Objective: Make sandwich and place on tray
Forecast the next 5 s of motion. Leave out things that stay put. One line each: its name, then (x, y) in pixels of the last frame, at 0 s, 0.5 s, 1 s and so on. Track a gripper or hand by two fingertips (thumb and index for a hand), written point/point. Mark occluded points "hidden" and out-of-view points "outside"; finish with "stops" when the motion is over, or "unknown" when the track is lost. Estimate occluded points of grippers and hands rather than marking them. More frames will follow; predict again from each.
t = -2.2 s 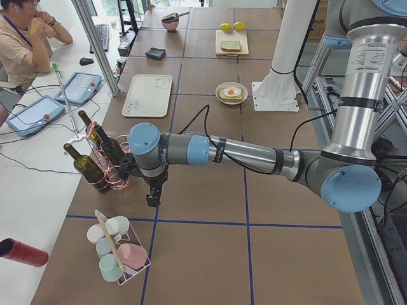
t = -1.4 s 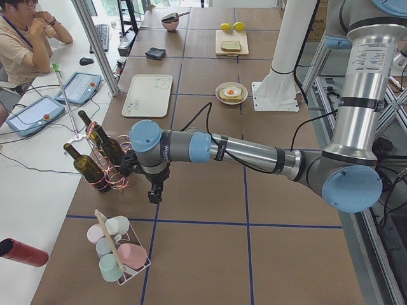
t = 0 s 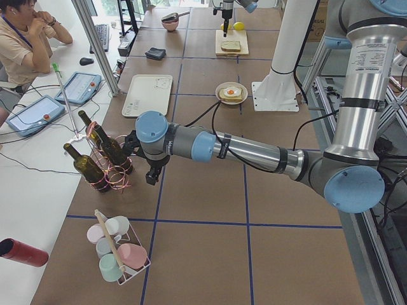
plain bread slice: (231, 46) (231, 46) (231, 46) (231, 46) (231, 47) (231, 48) (231, 53) (231, 66) (232, 79) (232, 85) (232, 87)
robot's right gripper: (225, 38)/(225, 34) (227, 43)/(228, 40) (229, 43)/(230, 41) (230, 44)/(231, 41) (230, 44)/(231, 42) (231, 44)/(231, 43) (232, 43)/(232, 43) (226, 52)/(227, 52) (230, 71)/(230, 71) (233, 80)/(233, 80) (232, 82)/(232, 82)

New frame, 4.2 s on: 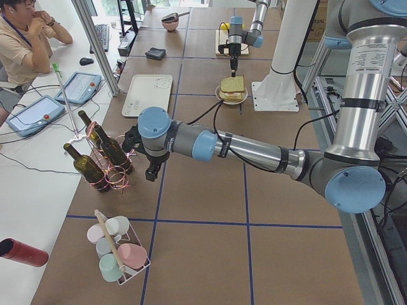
plain bread slice: (232, 85) (232, 86) (232, 88) (231, 89) (231, 90) hidden hidden hidden hidden (230, 87) (218, 80)
round white plate: (231, 93) (231, 93) (231, 93) (231, 93) (231, 93) (231, 93) (231, 93) (231, 93) (231, 92) (230, 91) (218, 84)
bread slice with fried egg: (231, 94) (231, 94) (231, 94) (231, 94) (231, 94) hidden hidden hidden hidden hidden (212, 80)
robot's left gripper: (155, 176)/(165, 156) (154, 176)/(164, 155) (156, 173)/(165, 152) (172, 148)/(178, 129) (207, 120)/(208, 106) (229, 107)/(229, 97) (234, 108)/(233, 101) (235, 107)/(235, 102) (236, 107)/(235, 103) (236, 103)/(236, 101) (229, 92)/(229, 91)
robot's right gripper: (233, 77)/(233, 77) (232, 82)/(232, 82) (231, 82)/(232, 82) (228, 77)/(229, 78) (208, 54)/(211, 56) (200, 41)/(205, 43) stops

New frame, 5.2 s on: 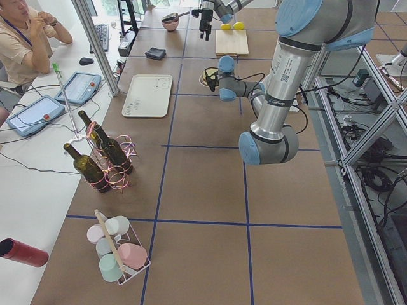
plain bread slice: (211, 76) (186, 77) (161, 77) (153, 83) (148, 88) stops
round white plate: (212, 80) (186, 81) (161, 82) (153, 88) (148, 92) stops
bread slice with fried egg: (212, 80) (186, 81) (161, 82) (153, 88) (148, 92) stops
human hand on the left: (32, 15)/(43, 22) (30, 14)/(40, 21) (28, 13)/(38, 19) (27, 13)/(37, 19) (26, 13)/(36, 19) (26, 13)/(37, 20) (28, 14)/(39, 20) (29, 13)/(42, 18) (29, 15)/(44, 18) (29, 16)/(45, 18) (29, 16)/(42, 14)
human hand on the right: (36, 15)/(43, 20) (35, 14)/(41, 20) (33, 14)/(39, 20) (35, 16)/(41, 24) (37, 18)/(43, 28) (38, 21)/(44, 31) (38, 20)/(43, 28) (39, 17)/(43, 25) (40, 18)/(44, 26) (41, 20)/(44, 27) (40, 20)/(38, 22)
robot's left gripper: (223, 87)/(223, 87) (200, 82)/(200, 81) (175, 87)/(174, 86) (165, 94)/(164, 93) (163, 96)/(162, 95) (164, 97)/(162, 94) (170, 96)/(164, 90) (184, 101)/(181, 93) (182, 129)/(182, 120) (164, 170)/(169, 160) (162, 191)/(170, 179)
robot's right gripper: (202, 40)/(206, 42) (203, 39)/(208, 41) (203, 39)/(208, 41) (203, 39)/(207, 41) (203, 39)/(207, 41) (203, 39)/(207, 41) (203, 39)/(207, 41) (198, 34)/(203, 34) (194, 23)/(196, 20) (199, 9)/(199, 5) (207, 6)/(207, 2)

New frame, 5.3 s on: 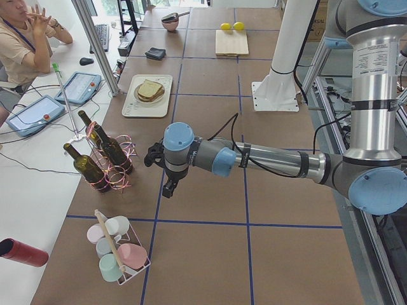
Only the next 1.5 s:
robot's left gripper: (170, 194)/(180, 176) (173, 196)/(184, 177) (181, 209)/(191, 189) (177, 206)/(187, 186)

